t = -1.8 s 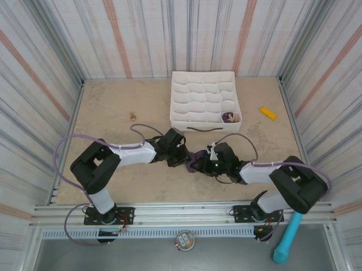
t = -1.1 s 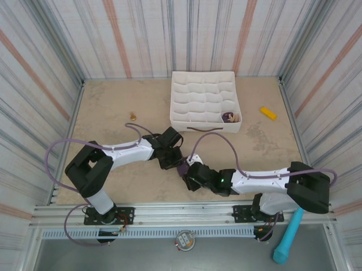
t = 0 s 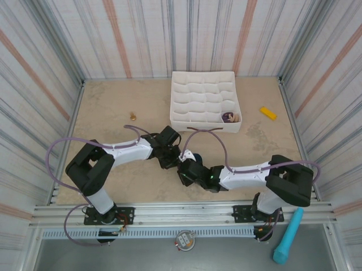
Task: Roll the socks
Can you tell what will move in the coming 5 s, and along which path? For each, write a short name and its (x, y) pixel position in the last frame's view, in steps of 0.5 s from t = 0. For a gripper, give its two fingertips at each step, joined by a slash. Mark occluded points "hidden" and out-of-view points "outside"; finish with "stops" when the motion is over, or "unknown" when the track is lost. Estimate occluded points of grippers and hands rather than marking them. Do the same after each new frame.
purple and teal sock bundle: (191, 164) (193, 163) (197, 162) (200, 164) (197, 164) (193, 165) (190, 165) (190, 165) (191, 165) (194, 164) (197, 164)
robot's left gripper: (180, 164)/(181, 163) (177, 166)/(185, 161) (177, 158)/(187, 151) (187, 165)/(195, 161) (196, 165)/(201, 162) (194, 164)/(195, 163) (183, 164)/(185, 164) (183, 164)/(185, 163) (182, 163)/(190, 159) (180, 161)/(188, 158) (189, 166)/(195, 164)
robot's right gripper: (179, 171)/(189, 165) (186, 167)/(187, 166) (197, 167)/(198, 167) (202, 168)/(202, 169) (203, 168)/(204, 169) (203, 165)/(211, 168) (189, 170)/(201, 168) (186, 168)/(193, 167) (190, 168)/(191, 168) (196, 167)/(197, 168) (198, 167)/(199, 168)

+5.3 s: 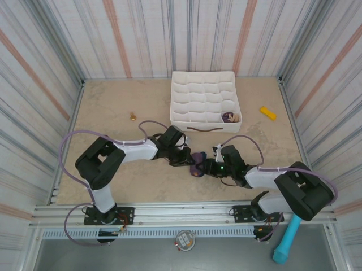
purple and teal sock bundle: (198, 164) (199, 164) (200, 164) (199, 160) (203, 143) (206, 130) (206, 119) (206, 108) (200, 120) (200, 125) (199, 129)
white divided organizer box: (205, 102) (205, 102) (205, 102) (205, 102) (205, 102) (203, 103) (201, 104) (198, 106) (197, 107) (197, 110) (197, 111)
purple and beige sock roll: (230, 117) (230, 117) (230, 117) (230, 117) hidden hidden hidden (223, 124) hidden hidden hidden
robot's left gripper: (193, 164)/(194, 164) (194, 164)/(195, 163) (194, 164)/(196, 164) (187, 165)/(195, 163) (175, 139)/(187, 134) (167, 120)/(174, 118) (169, 120)/(169, 120) (164, 123)/(164, 123) (161, 124)/(161, 124) stops
robot's right gripper: (196, 166)/(201, 168) (203, 165)/(215, 170) (196, 163)/(204, 166) (198, 163)/(199, 163) (205, 147)/(207, 147) (209, 123)/(211, 123) (216, 111)/(218, 111) (208, 109)/(210, 109) (202, 122)/(204, 122) (202, 127)/(204, 126) (201, 129)/(204, 127)

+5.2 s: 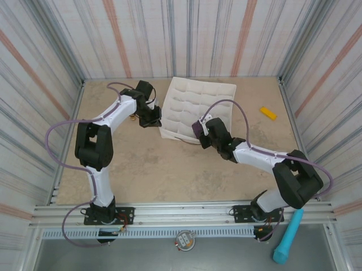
purple and teal sock bundle: (199, 130) (201, 131) (204, 127) (205, 125) (205, 125) (205, 124) (206, 127) (207, 127) (206, 124) (206, 119) (207, 117)
white divided organizer box: (197, 111) (198, 112) (198, 110) (197, 109) (197, 109) (197, 109) (199, 111) (198, 110) (197, 107) (197, 103) (197, 102)
purple and beige sock roll: hidden hidden hidden (221, 129) (222, 128) (223, 128) hidden hidden hidden hidden (223, 116)
robot's left gripper: (161, 126)/(161, 126) (161, 127)/(161, 127) (161, 125)/(162, 125) (161, 125)/(162, 125) (162, 126)/(162, 126) (163, 126)/(163, 126) (163, 127)/(163, 126) (163, 126)/(164, 126) (164, 126)/(164, 126) (164, 124)/(164, 124) (155, 119)/(170, 111)
robot's right gripper: (200, 133)/(205, 130) (200, 140)/(209, 136) (201, 134)/(213, 130) (193, 116)/(210, 112) (196, 124)/(210, 120) (201, 123)/(208, 121) (206, 128)/(208, 127) (207, 134)/(211, 132) (201, 133)/(212, 129) (200, 117)/(215, 113) (214, 116)/(235, 113)

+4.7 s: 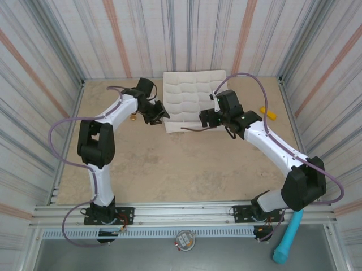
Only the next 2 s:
robot's left gripper: (162, 122)/(169, 117) (142, 109)/(160, 104) (112, 136)/(130, 135) (112, 130)/(130, 130) (112, 128)/(131, 128)
robot's right gripper: (201, 116)/(221, 112) (230, 115)/(251, 116) (241, 126)/(261, 128) (242, 128)/(261, 131) (242, 124)/(260, 126)

